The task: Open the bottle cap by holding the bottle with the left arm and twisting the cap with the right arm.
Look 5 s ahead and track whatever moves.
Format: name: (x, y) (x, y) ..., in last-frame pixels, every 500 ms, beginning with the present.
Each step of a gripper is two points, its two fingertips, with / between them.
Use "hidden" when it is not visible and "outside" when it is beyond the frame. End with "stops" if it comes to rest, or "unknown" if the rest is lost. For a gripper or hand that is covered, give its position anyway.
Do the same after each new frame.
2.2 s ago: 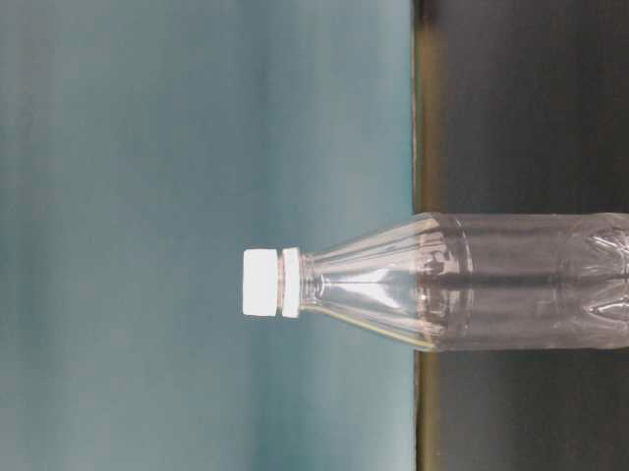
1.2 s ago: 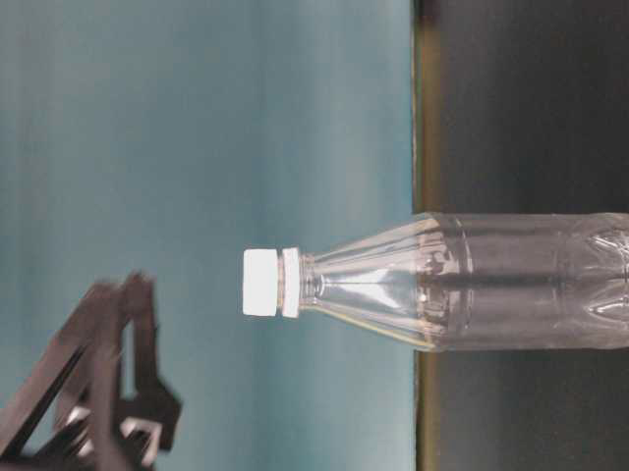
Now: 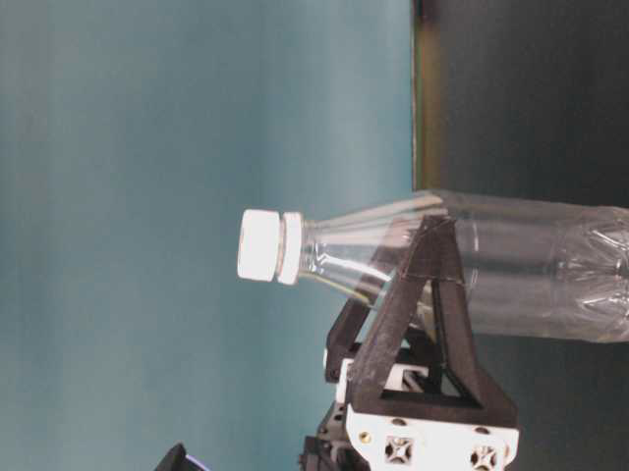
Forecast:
clear plastic bottle: (462, 263) (464, 284) (464, 284) (464, 285) (464, 286) (464, 286) (464, 288) stops
white bottle cap: (258, 245) (260, 286) (260, 287) (260, 287) (260, 287) (260, 287) (260, 289) (257, 292) (252, 296) (258, 291) (261, 293)
left gripper: outside outside outside outside (127, 124)/(178, 82) (181, 263)/(220, 176) (243, 324)/(269, 223) (258, 318)/(269, 252) (261, 302)/(256, 280) (269, 274)/(257, 299) (275, 272)/(260, 303)
right gripper: (439, 216)/(405, 220) (553, 228)/(499, 258) (584, 233)/(511, 265) (615, 237)/(523, 272) (621, 238)/(526, 274) (621, 238)/(526, 274) (622, 240)/(527, 275) (619, 240)/(526, 275) (615, 240)/(526, 276) (626, 243)/(533, 278) (627, 244)/(535, 278)

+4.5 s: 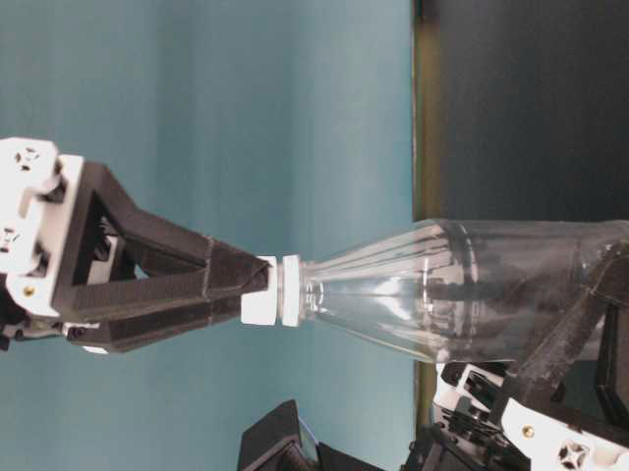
left gripper: (269, 274)/(258, 299) (276, 272)/(260, 303) (311, 237)/(264, 294) (205, 281)/(213, 257) (189, 343)/(214, 252) (228, 331)/(244, 253) (264, 302)/(268, 257) (268, 281)/(263, 279) (280, 259)/(260, 297) (299, 248)/(261, 299) (317, 237)/(261, 301)

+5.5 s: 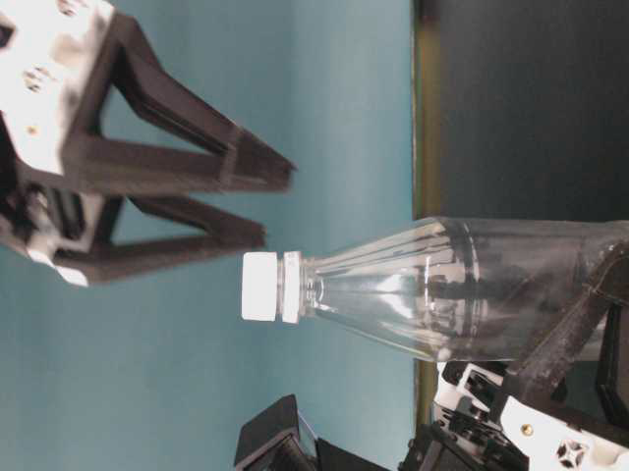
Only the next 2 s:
clear plastic bottle: (464, 289) (464, 294) (465, 299) (464, 304) (464, 306)
white bottle cap: (259, 287) (260, 293) (261, 302) (260, 308) (259, 312)
left gripper: (294, 176)/(265, 235) (236, 94)/(209, 124) (187, 5)/(157, 0) outside outside
right gripper: (627, 242)/(533, 276) (627, 249)/(537, 277) (627, 257)/(544, 278) stops

